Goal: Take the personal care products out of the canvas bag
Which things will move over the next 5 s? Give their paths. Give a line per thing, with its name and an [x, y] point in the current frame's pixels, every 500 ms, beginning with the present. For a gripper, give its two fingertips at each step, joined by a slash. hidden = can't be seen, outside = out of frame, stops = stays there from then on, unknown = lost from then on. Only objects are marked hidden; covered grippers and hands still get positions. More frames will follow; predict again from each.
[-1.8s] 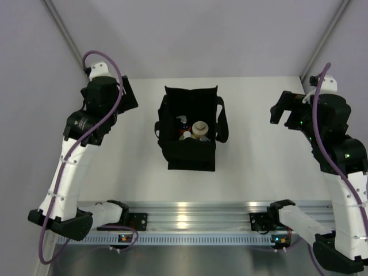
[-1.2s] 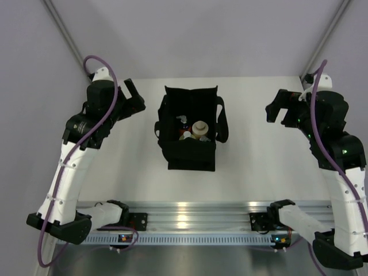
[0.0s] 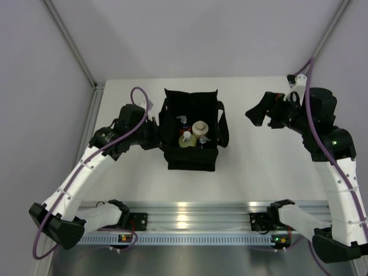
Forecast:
robot's left gripper: [168, 143]/[168, 143] [173, 154]/[173, 154] [169, 153]/[169, 153] [172, 152]/[172, 152] stops
robot's right gripper: [246, 113]/[264, 113] [201, 117]/[213, 113] [187, 130]/[196, 127] [196, 153]/[205, 150] [195, 151]/[209, 147] [198, 143]/[213, 139] [196, 143]/[209, 139] [196, 144]/[206, 141] [196, 142]/[206, 139] [195, 138]/[205, 134] [195, 135]/[205, 131]

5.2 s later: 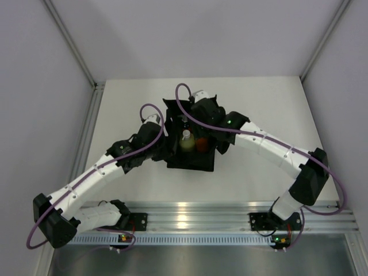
orange pump bottle: [202, 141] [202, 140] [203, 138] [204, 133] [203, 128] [203, 124] [204, 120] [209, 117] [218, 114] [228, 113] [240, 118]
robot's right gripper: [195, 132]/[205, 127] [195, 130]/[206, 125] [196, 127]/[207, 123] [199, 122]/[210, 118] [198, 115]/[209, 110] [196, 111]/[207, 105] [199, 109]/[210, 103] [205, 105]/[216, 99] [213, 101]/[225, 96] [224, 99]/[236, 94] [237, 103]/[250, 99]

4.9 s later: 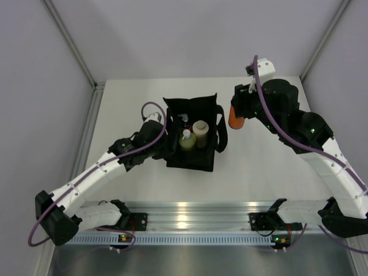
orange pump bottle: [237, 114] [246, 126] [248, 134] [246, 140] [244, 147] [243, 153] stops
robot's left gripper: [173, 151]/[173, 151] [173, 151]/[173, 151] [173, 151]/[173, 151] [173, 150]/[173, 150] [174, 149]/[174, 149] [175, 148]/[175, 148] [175, 148]/[175, 148] [174, 147]/[174, 147] [167, 145]/[167, 145] [168, 150]/[168, 150] [169, 151]/[169, 151]
robot's right gripper: [234, 101]/[247, 97] [244, 112]/[256, 109] [246, 120]/[258, 118] [244, 128]/[255, 126] [241, 140]/[251, 138] [241, 144]/[253, 143] [239, 135]/[255, 132] [215, 106]/[229, 103] [180, 119]/[191, 116] [179, 130]/[194, 128] [180, 134]/[194, 133]

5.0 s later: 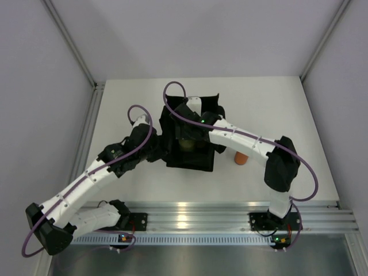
pale yellow-green pump bottle: [187, 141] [188, 141] [189, 140] [188, 140] [188, 139] [188, 136] [191, 127] [198, 118] [214, 110] [248, 102] [268, 118]
robot's right gripper: [180, 134]/[194, 134] [184, 137]/[191, 136] [185, 137]/[190, 136] [184, 137]/[189, 135] [183, 135]/[188, 133] [184, 131]/[189, 128] [185, 120]/[190, 116] [194, 108]/[199, 104] [212, 97]/[218, 94] [254, 83]/[261, 81] [269, 104]/[275, 104]

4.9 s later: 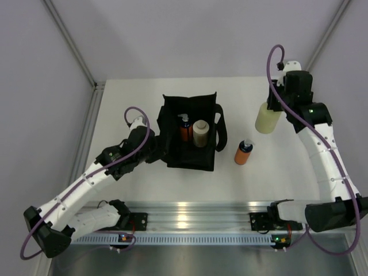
pale yellow-green pump bottle: [269, 117] [264, 131] [262, 136] stops
robot's right gripper: [269, 100]/[275, 100] [268, 118]/[273, 118] [262, 121]/[272, 121] [254, 99]/[269, 99] [196, 105]/[206, 100] [182, 115]/[192, 109] [180, 121]/[188, 113] [182, 125]/[190, 116] [182, 121]/[185, 117] [184, 121]/[187, 118] [185, 117]/[188, 114]

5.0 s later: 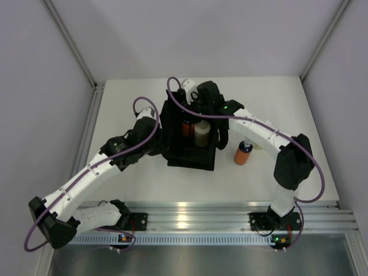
orange pump bottle with dark stripe: [188, 125] [188, 121] [191, 115] [197, 108] [210, 101] [233, 89] [246, 99] [242, 116] [238, 125] [240, 134] [241, 136]
robot's right gripper: [185, 117]/[188, 114] [185, 113]/[188, 109] [185, 105]/[189, 101] [192, 98]/[196, 93] [206, 85]/[211, 81] [233, 70]/[239, 68] [248, 78]/[254, 77] [242, 102]/[247, 101] [238, 112]/[243, 111] [239, 122]/[244, 121] [238, 117]/[249, 114]

